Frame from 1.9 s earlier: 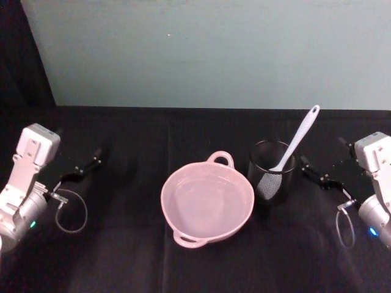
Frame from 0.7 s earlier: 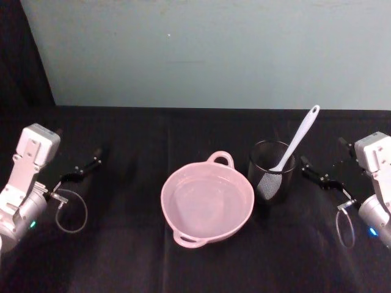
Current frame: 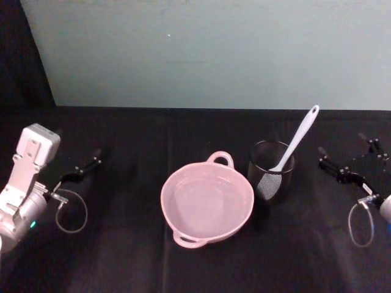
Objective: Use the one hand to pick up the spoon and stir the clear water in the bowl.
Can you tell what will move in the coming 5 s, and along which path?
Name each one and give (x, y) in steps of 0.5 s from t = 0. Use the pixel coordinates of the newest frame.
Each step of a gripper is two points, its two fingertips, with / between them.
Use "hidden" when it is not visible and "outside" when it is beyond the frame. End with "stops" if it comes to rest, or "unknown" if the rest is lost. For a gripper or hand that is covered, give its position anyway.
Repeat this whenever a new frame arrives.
white silicone spatula: (288, 155) (288, 155) (288, 155) (288, 155) (288, 155) (288, 152) (291, 142) (294, 131) (293, 115) (268, 97) (231, 101)
robot's right gripper: (322, 153)/(359, 139) (312, 139)/(339, 139) (298, 124)/(318, 133) (290, 123)/(312, 129) (291, 122)/(310, 128) (296, 124)/(306, 127) (301, 126)/(304, 127) (303, 113)/(306, 113) (297, 84)/(301, 82) (268, 63)/(272, 60) (224, 74)/(227, 71)

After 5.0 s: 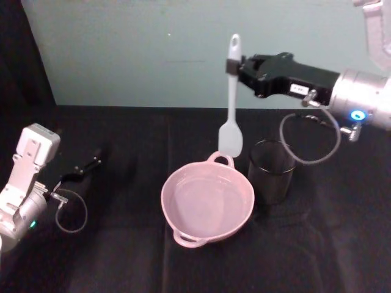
white silicone spatula: (232, 100) (218, 121) (203, 143) (199, 154) (199, 156) (204, 153) (209, 149) (214, 145) (191, 163) (186, 155) (201, 150)
robot's right gripper: (229, 69)/(232, 66) (204, 106)/(206, 102) (199, 122)/(201, 118) (196, 135)/(198, 131) (196, 134)/(198, 130) (185, 151)/(187, 146) (181, 129)/(183, 124) (209, 126)/(211, 121) (192, 150)/(194, 145) (174, 133)/(177, 129) (205, 119)/(208, 115)

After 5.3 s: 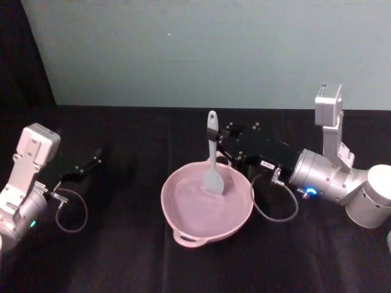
white silicone spatula: (213, 156) (181, 170) (200, 148) (196, 158) (181, 170) (201, 156) (215, 158) (191, 169) (200, 168) (210, 166) (201, 171)
robot's right gripper: (209, 134)/(211, 130) (175, 149)/(177, 145) (193, 128)/(196, 124) (205, 146)/(208, 142) (173, 151)/(175, 147) (199, 126)/(202, 122) (211, 139)/(214, 135) (179, 143)/(182, 139) (199, 120)/(202, 117) (219, 131)/(222, 127) (194, 153)/(197, 149)

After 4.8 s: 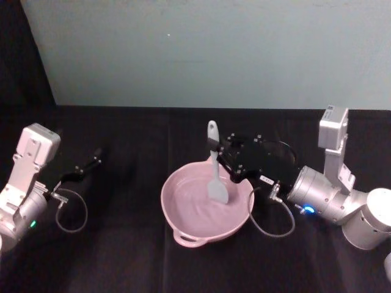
white silicone spatula: (216, 165) (188, 171) (193, 156) (219, 147) (216, 166) (186, 178) (187, 159) (208, 150) (219, 159) (208, 155) (197, 151)
robot's right gripper: (208, 145)/(211, 141) (177, 155)/(179, 150) (182, 130)/(185, 126) (212, 124)/(215, 120) (209, 145)/(212, 141) (179, 158)/(181, 153) (178, 136)/(181, 132) (204, 126)/(207, 122) (213, 141)/(216, 137) (179, 158)/(182, 153) (175, 137)/(178, 133)

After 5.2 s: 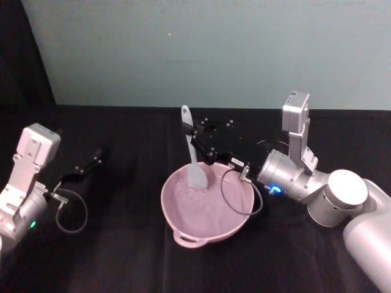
white silicone spatula: (192, 150) (198, 160) (197, 168) (184, 163) (208, 146) (225, 128) (267, 97) (290, 103) (302, 118) (296, 133) (292, 142)
robot's right gripper: (184, 128)/(187, 124) (209, 130)/(212, 126) (188, 149)/(191, 145) (173, 139)/(176, 135) (202, 125)/(205, 122) (223, 99)/(226, 97) (279, 58)/(281, 58) (318, 65)/(320, 66) (326, 87)/(328, 89) (318, 103)/(320, 105) (312, 113)/(314, 115)

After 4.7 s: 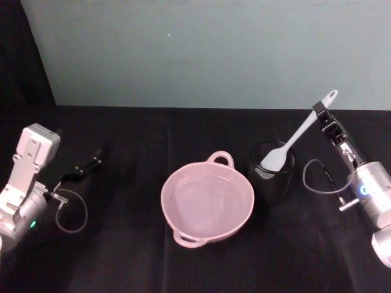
white silicone spatula: (294, 137) (290, 145) (287, 148) (285, 147) (283, 148) (280, 150) stops
robot's right gripper: (316, 108)/(319, 110) (309, 116)/(312, 118) (307, 120)/(309, 122) (305, 119)/(307, 121) (298, 117)/(301, 118) (291, 121)/(295, 121) (291, 123)/(294, 124) (291, 123)/(294, 124) (285, 121)/(297, 124) (279, 120)/(303, 125) (288, 124)/(316, 128)

